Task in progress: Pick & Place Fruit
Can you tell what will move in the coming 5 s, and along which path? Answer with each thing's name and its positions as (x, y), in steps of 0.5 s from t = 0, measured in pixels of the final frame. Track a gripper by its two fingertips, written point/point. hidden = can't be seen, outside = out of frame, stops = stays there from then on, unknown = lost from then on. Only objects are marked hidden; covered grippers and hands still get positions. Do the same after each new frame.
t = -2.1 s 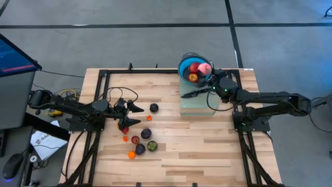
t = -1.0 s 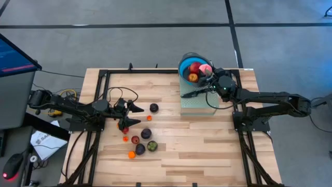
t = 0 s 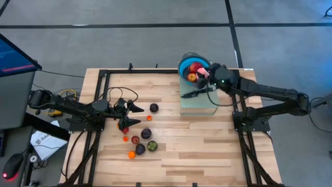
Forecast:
black round fruit: (154, 108) (154, 108) (154, 108) (154, 108) (154, 108) (154, 108) (155, 109) (155, 109) (153, 109) (156, 100) (177, 74)
small red-orange fruit: (149, 118) (149, 118) (149, 118) (149, 118) (149, 118) (149, 117) (148, 115) (147, 112) stops
robot's left gripper: (144, 111)/(141, 121) (144, 111)/(141, 121) (144, 111)/(141, 121) (143, 116)/(139, 129) (143, 109)/(145, 121) (148, 104)/(151, 115) (153, 104)/(155, 115) (156, 106)/(157, 116) (155, 106)/(156, 113) (157, 95)/(158, 104) (177, 68)/(180, 78)
robot's right gripper: (197, 72)/(204, 68) (203, 70)/(204, 70) (193, 71)/(194, 71) (172, 125)/(172, 125) (165, 142)/(165, 142) (162, 138)/(162, 138) (161, 138)/(161, 138) (161, 138)/(161, 138) (161, 138)/(161, 138) (170, 152)/(170, 152) (172, 147)/(172, 146)

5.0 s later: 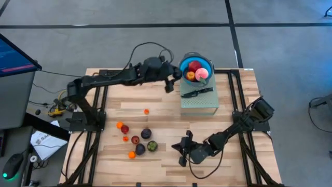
black round fruit: (177, 74) (185, 66) (185, 68) stops
small red-orange fruit: (146, 112) (146, 112) (146, 112) (146, 112) (146, 112) (146, 112) (146, 112) (146, 112) (146, 112) (147, 112) (156, 110)
robot's left gripper: (177, 68)/(180, 78) (184, 62)/(188, 71) (185, 60)/(190, 69) (183, 56)/(188, 67) (142, 87)/(142, 103) (133, 109)/(136, 119) (140, 103)/(143, 112) (148, 107)/(150, 114) (146, 108)/(147, 111) (146, 110)/(146, 110) (154, 111)/(154, 111)
robot's right gripper: (172, 147)/(172, 146) (169, 141)/(169, 141) (168, 141)/(169, 141) (168, 140)/(168, 140) (167, 137)/(167, 137) (157, 139)/(158, 137) (158, 139)/(160, 133) (158, 140)/(160, 134) (159, 140)/(160, 135) (159, 140)/(160, 135) (171, 157)/(172, 152)

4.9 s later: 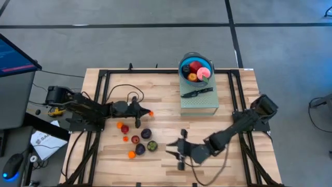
small red-orange fruit: (151, 113) (174, 95) (184, 79) (188, 75) stops
robot's left gripper: (151, 111)/(151, 111) (173, 92)/(173, 92) (189, 73)/(189, 73) (188, 72)/(188, 73) (187, 73)/(187, 74) (184, 68)/(186, 71) (164, 67)/(164, 72) (149, 83)/(149, 87) (149, 90)/(149, 94) stops
robot's right gripper: (166, 152)/(167, 147) (180, 157)/(181, 152) (176, 151)/(177, 147) (176, 151)/(177, 147) (176, 151)/(177, 147) (176, 151)/(177, 147) (170, 144)/(172, 140) (162, 144)/(163, 139) (159, 131)/(160, 127) (159, 131)/(160, 126) (159, 138)/(159, 133)

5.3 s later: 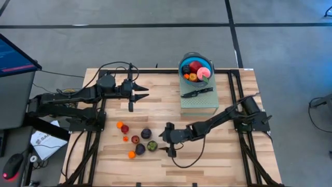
green-topped mangosteen: (152, 146) (152, 146) (153, 146) (170, 139) (185, 116) (192, 91) (195, 77) stops
robot's right gripper: (159, 149)/(159, 137) (149, 153)/(149, 141) (151, 150)/(151, 142) (167, 142)/(168, 132) (178, 120)/(182, 112) (185, 90)/(192, 85) (188, 78)/(196, 74) (189, 77)/(198, 72) (189, 78)/(199, 72) (184, 99)/(192, 89) (191, 109)/(195, 98)

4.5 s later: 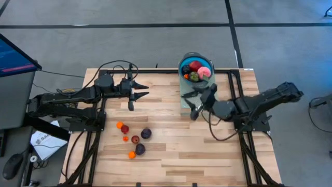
dark purple plum: (146, 133) (146, 133) (146, 133) (146, 133) (146, 133) (146, 133) (146, 133) (146, 133) (146, 133) (148, 128) (151, 122)
robot's left gripper: (149, 88)/(149, 92) (149, 88)/(149, 92) (149, 88)/(149, 92) (149, 87)/(149, 92) (149, 87)/(149, 91) (153, 95)/(152, 100) (156, 115)/(156, 119) (152, 118)/(153, 122) (143, 126)/(145, 135) (148, 131)/(150, 141) (149, 134)/(150, 141)
robot's right gripper: (184, 99)/(192, 89) (191, 109)/(195, 98) (198, 102)/(202, 92) (178, 143)/(177, 133) (182, 149)/(184, 140) (194, 138)/(197, 130) (190, 129)/(193, 121) (188, 127)/(191, 120) (187, 127)/(191, 120) (187, 127)/(190, 120) (185, 125)/(189, 117)

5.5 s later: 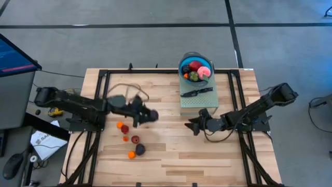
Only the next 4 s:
dark purple plum: (153, 116) (172, 89) (187, 65) (187, 62) stops
robot's left gripper: (156, 113)/(155, 119) (172, 85)/(173, 91) (187, 63)/(191, 68) (187, 59)/(191, 63) (187, 58)/(193, 63) (184, 53)/(189, 61) (153, 82)/(156, 90) (129, 118)/(135, 122) (127, 123)/(129, 132)
robot's right gripper: (185, 124)/(188, 121) (189, 129)/(190, 128) (195, 129)/(196, 126) (193, 122)/(195, 121) (193, 121)/(195, 121) (193, 121)/(195, 120) (191, 115)/(194, 110) (184, 124)/(185, 117) (162, 124)/(165, 116)

